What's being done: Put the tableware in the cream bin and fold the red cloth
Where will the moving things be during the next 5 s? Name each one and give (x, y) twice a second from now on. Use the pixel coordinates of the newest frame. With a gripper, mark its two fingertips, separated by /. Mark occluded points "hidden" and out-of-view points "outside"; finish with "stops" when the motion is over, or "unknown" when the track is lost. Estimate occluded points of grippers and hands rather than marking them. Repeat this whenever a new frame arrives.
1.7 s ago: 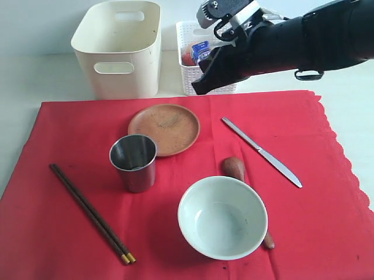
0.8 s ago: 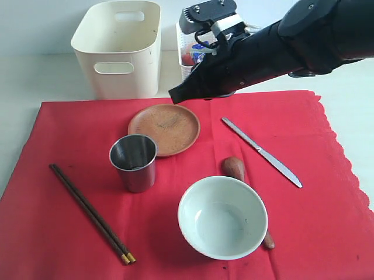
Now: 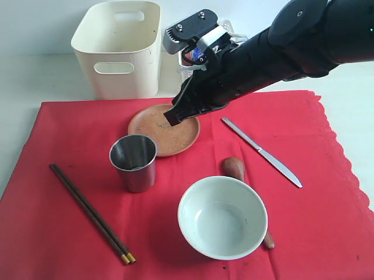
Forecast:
white bowl: (223, 218) (223, 218) (223, 218) (223, 218) (223, 218) (221, 211) (212, 181) (203, 150) (124, 40) (103, 8) (113, 31)
robot's right gripper: (176, 106)/(176, 106) (191, 109)/(191, 109) (229, 131)/(229, 131) (250, 156)/(250, 156) (237, 187)/(264, 170) (241, 209)/(255, 196) (253, 197)/(255, 195) (226, 131)/(228, 129) (143, 24)/(146, 23) (131, 2)/(133, 2) (123, 27)/(141, 27)

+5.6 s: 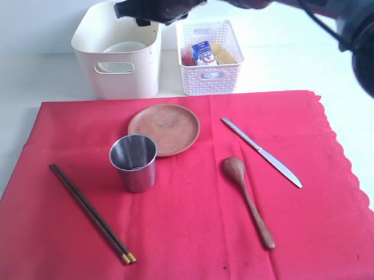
steel cup: (134, 163) (134, 163) (134, 163) (134, 163) (134, 163) (134, 163) (131, 152) (121, 97) (89, 30) (95, 25) (109, 38)
robot's right gripper: (135, 15)/(162, 11) (201, 49)/(222, 38) (207, 69)/(221, 61) (175, 105)/(176, 105) (141, 113)/(160, 101) (137, 151)/(156, 136) (139, 150)/(142, 147) (126, 79)/(130, 77) (98, 5)/(102, 4) (111, 18)/(114, 17) (107, 26)/(130, 20)

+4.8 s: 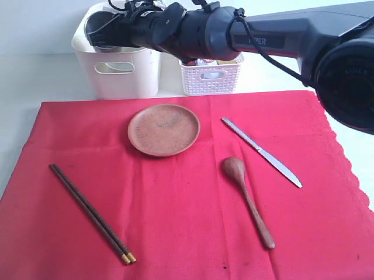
steel cup: (105, 32) (115, 48) (121, 57) stops
steel table knife: (263, 153) (263, 153) (263, 153) (263, 153) (263, 153) (263, 153) (262, 153) (259, 153) (263, 138) (235, 96) (188, 51)
robot's right gripper: (114, 25)/(123, 23) (95, 30)/(123, 23) (82, 2)/outside (193, 75)/(208, 58) (259, 138)/(273, 123) (246, 137)/(261, 124) (247, 157)/(256, 150) (249, 155)/(254, 152) (251, 135)/(256, 131) (226, 90)/(231, 87) (175, 34)/(181, 34)

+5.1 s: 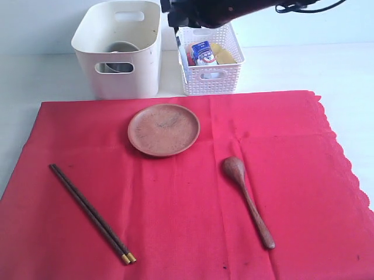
steel table knife: (179, 42) (120, 7) (140, 42) (138, 44) (136, 47) stops
wooden spoon: (247, 199) (247, 199) (247, 199) (247, 199) (247, 199) (247, 199) (247, 199) (247, 199) (247, 199) (251, 195) (244, 167)
robot's right gripper: (168, 20)/(174, 20) outside (120, 1)/(139, 2) (93, 10)/(113, 5) (123, 38)/(140, 29) (145, 46)/(162, 36) (166, 118)/(179, 106) (220, 161)/(235, 149) (237, 196)/(253, 184) (241, 193)/(247, 188) (236, 172)/(242, 168)

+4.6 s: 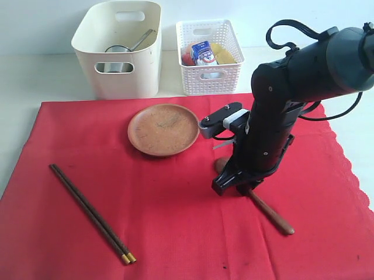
wooden spoon: (252, 194) (242, 160) (200, 77) (176, 66) (153, 56) (130, 45) (130, 49) (130, 50) hidden hidden hidden
robot's right gripper: (241, 193)/(247, 188) (232, 159)/(238, 154) (192, 73)/(200, 72) outside outside (109, 17)/(137, 14) outside (131, 7)/outside (104, 110)/(108, 107) (78, 192)/(83, 185) (74, 232)/(93, 205)

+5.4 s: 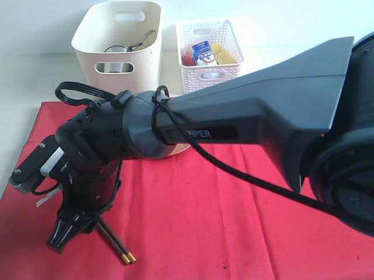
pair of dark gold-tipped chopsticks: (93, 214) (92, 216) (92, 216) (92, 217) (93, 218) (95, 216) (92, 220) (89, 225) (89, 225) (87, 229) (83, 239)
robot's right gripper: (79, 230)/(97, 204) (91, 218)/(94, 214) (94, 210)/(100, 203) (88, 226)/(107, 202) (90, 227)/(96, 219) (91, 195)/(91, 194) (84, 237)/(94, 223) (95, 213)/(95, 213) (74, 228)/(90, 203) (86, 252)/(105, 216) (103, 259)/(106, 249)

